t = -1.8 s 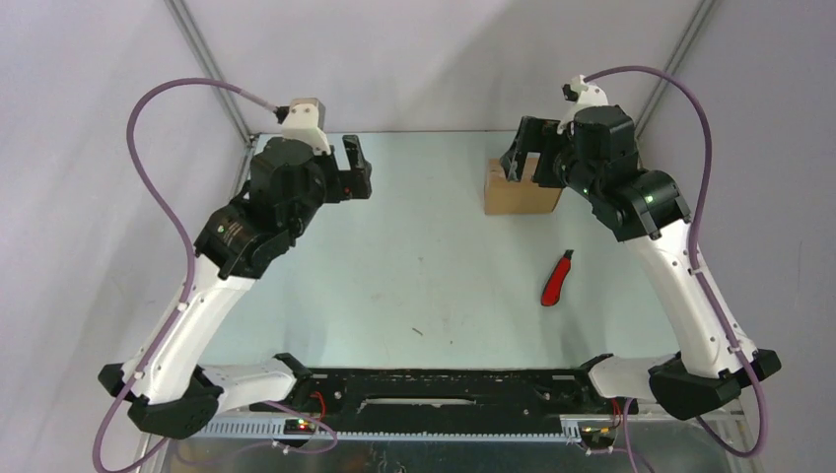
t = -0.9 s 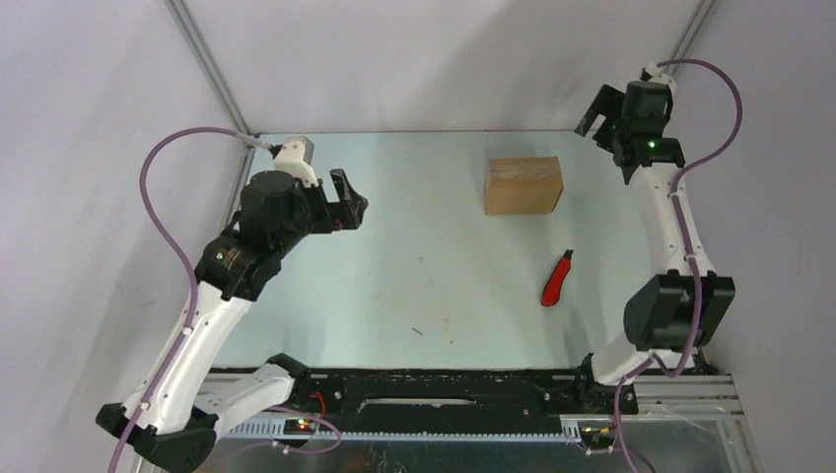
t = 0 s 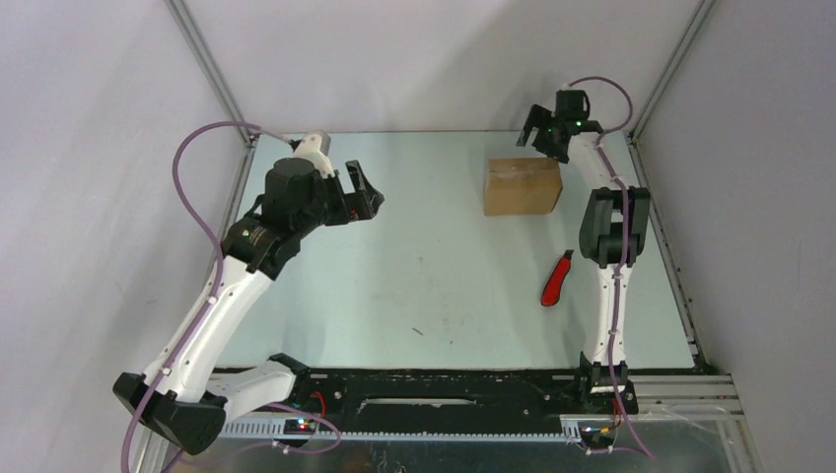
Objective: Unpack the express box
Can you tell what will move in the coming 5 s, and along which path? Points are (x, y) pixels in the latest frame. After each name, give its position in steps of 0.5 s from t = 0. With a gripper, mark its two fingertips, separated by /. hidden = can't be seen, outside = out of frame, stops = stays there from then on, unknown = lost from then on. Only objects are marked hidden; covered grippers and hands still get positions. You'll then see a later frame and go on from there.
brown cardboard box: (522, 186) (480, 228) (454, 255) (451, 260) (449, 265) stops
red utility knife: (556, 278) (556, 278) (556, 278) (553, 278) (551, 278) (545, 268) (495, 243) (437, 238) (424, 245) (416, 262) hidden
robot's left gripper: (343, 201)/(380, 196) (337, 206)/(373, 196) (346, 231)/(379, 219) (343, 245)/(377, 237) (326, 238)/(363, 230) (332, 234)/(371, 229) (375, 201)/(408, 193) (386, 198)/(413, 188) (395, 220)/(421, 210) (411, 232)/(414, 230) (404, 239)/(407, 237)
robot's right gripper: (518, 144)/(547, 156) (463, 176)/(494, 178) (434, 225)/(467, 226) (515, 225)/(551, 235) (542, 275)/(570, 286) (537, 274)/(549, 279) (491, 227)/(501, 227) (435, 253)/(443, 247) (420, 255)/(427, 248) (405, 270)/(428, 246) (407, 272)/(428, 244)

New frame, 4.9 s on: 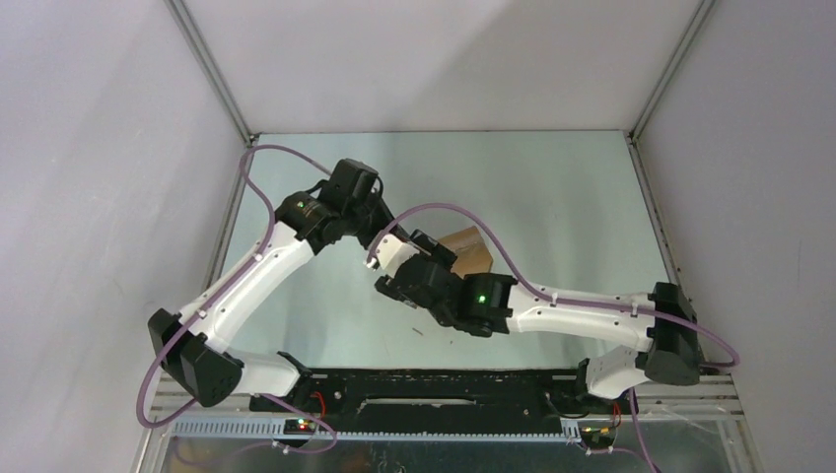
red utility knife: hidden (430, 231) (435, 237) (438, 240) (440, 240) (445, 241) (450, 245) (454, 251) (458, 257) (459, 260) (448, 248)
robot's left gripper: (404, 240)/(407, 238) (388, 242)/(419, 220) (392, 205)/(414, 199) (419, 206)/(423, 211) (423, 214)/(423, 214) (425, 212)/(425, 212) (426, 217)/(426, 213) (425, 223)/(427, 216) (430, 234)/(430, 231) (434, 237)/(434, 237) (420, 226)/(420, 226)
robot's right gripper: (405, 273)/(427, 245) (424, 249)/(426, 246) (442, 238)/(445, 235) (437, 248)/(438, 246) (436, 248)/(437, 246) (424, 233)/(433, 231) (421, 228)/(422, 228) (426, 239)/(428, 239) (432, 244)/(433, 244) (432, 250)/(433, 250) (434, 243)/(443, 242)

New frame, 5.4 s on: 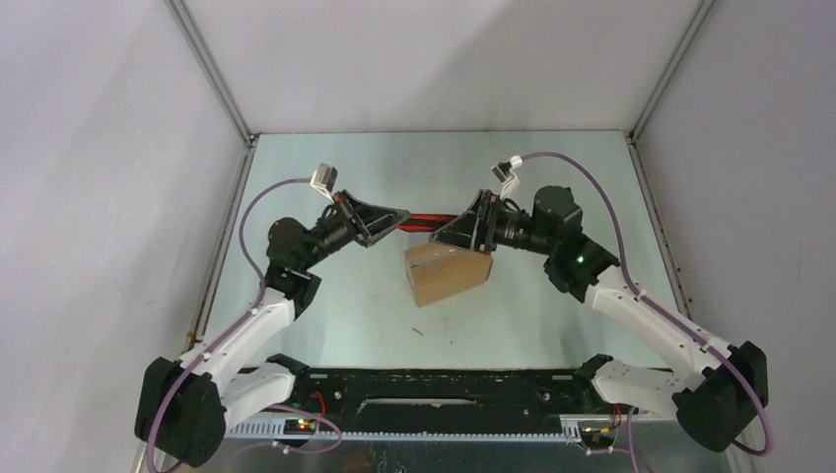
red utility knife: (430, 223) (434, 219) (434, 215) (436, 213) (456, 222) (492, 259) (498, 277) (490, 254) (476, 236) (460, 225) (441, 220)
robot's left gripper: (409, 212)/(409, 211) (413, 211)/(412, 210) (416, 212)/(416, 212) (420, 206)/(420, 205) (414, 231)/(415, 217) (391, 221)/(402, 212) (411, 250)/(417, 246) (419, 280)/(426, 276) (433, 267)/(441, 262) (392, 258)/(413, 243) (392, 254)/(419, 237)
robot's right gripper: (430, 236)/(441, 238) (427, 200)/(444, 205) (427, 200)/(441, 203) (430, 191)/(437, 193) (454, 188)/(458, 189) (493, 250)/(499, 251) (499, 263)/(505, 265) (486, 232)/(493, 232) (468, 210)/(475, 209) (457, 204)/(464, 203) (433, 198)/(440, 196)

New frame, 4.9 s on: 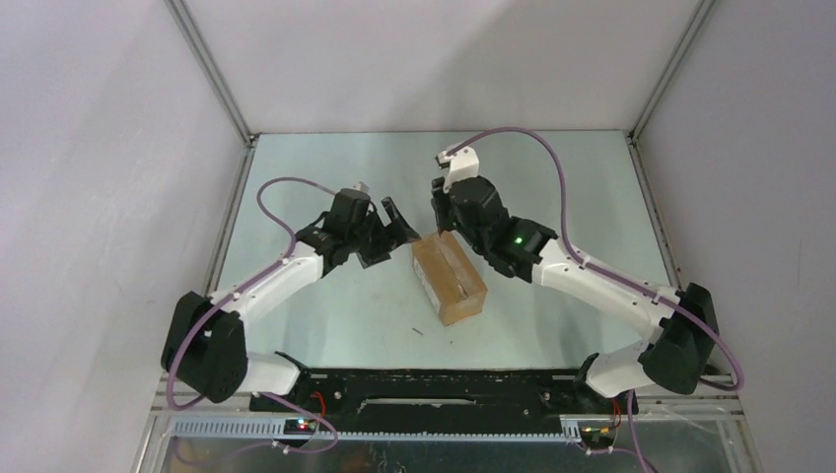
brown cardboard box: (449, 277) (449, 277) (449, 277) (449, 277) (449, 277) (448, 278) (446, 283) (444, 292) (443, 296) stops
robot's left gripper: (390, 254)/(418, 237) (402, 259)/(423, 243) (407, 258)/(425, 243) (407, 259)/(425, 243) (407, 259)/(425, 243) (407, 259)/(424, 244) (407, 262)/(423, 244) (402, 269)/(421, 250) (389, 258)/(415, 232) (381, 264)/(407, 238) (385, 289)/(408, 267)
robot's right gripper: (436, 198)/(443, 196) (412, 200)/(419, 196) (418, 211)/(424, 208) (414, 213)/(420, 209) (416, 217)/(422, 213) (415, 223)/(421, 219) (420, 230)/(427, 226) (417, 235)/(424, 231) (416, 242)/(422, 237) stops

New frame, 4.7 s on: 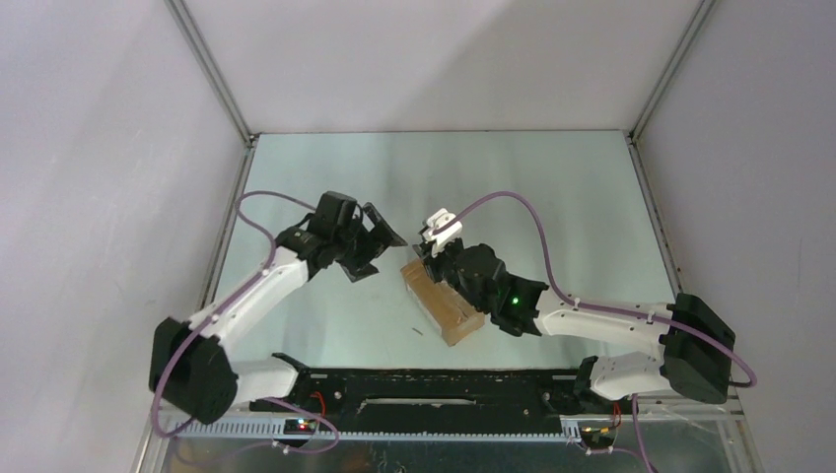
robot's left gripper: (378, 269)/(404, 244) (397, 299)/(415, 276) (405, 295)/(417, 273) (404, 296)/(416, 274) (402, 295)/(417, 274) (403, 294)/(418, 275) (403, 294)/(418, 275) (403, 294)/(418, 275) (403, 295)/(418, 275) (403, 295)/(418, 275) (396, 289)/(419, 267)
robot's right gripper: (415, 244)/(421, 239) (415, 245)/(421, 240) (410, 251)/(416, 245) (409, 256)/(414, 250) (409, 249)/(415, 244) (417, 251)/(424, 247) (417, 256)/(423, 252) (418, 255)/(425, 252) (419, 257)/(426, 254) (421, 262)/(428, 259) (426, 270)/(433, 266)

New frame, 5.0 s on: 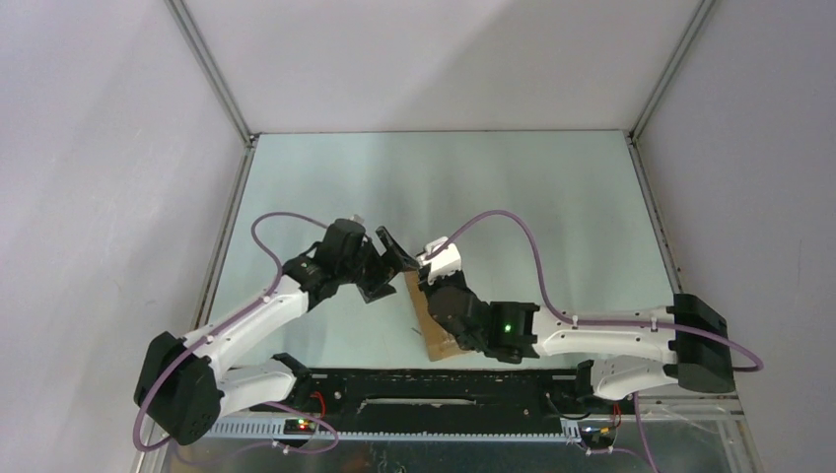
robot's left gripper: (396, 288)/(419, 267) (384, 300)/(412, 283) (392, 297)/(418, 278) (396, 295)/(416, 278) (396, 294)/(415, 276) (396, 294)/(414, 276) (395, 294)/(414, 276) (395, 294)/(413, 275) (394, 291)/(412, 272) (391, 295)/(413, 273) (384, 304)/(411, 284)
robot's right gripper: (426, 270)/(433, 266) (419, 259)/(425, 255) (416, 265)/(422, 260) (417, 267)/(422, 262) (419, 269)/(425, 265) (425, 274)/(432, 269) (428, 279)/(434, 275) (427, 284)/(433, 280) (436, 285)/(442, 281) stops

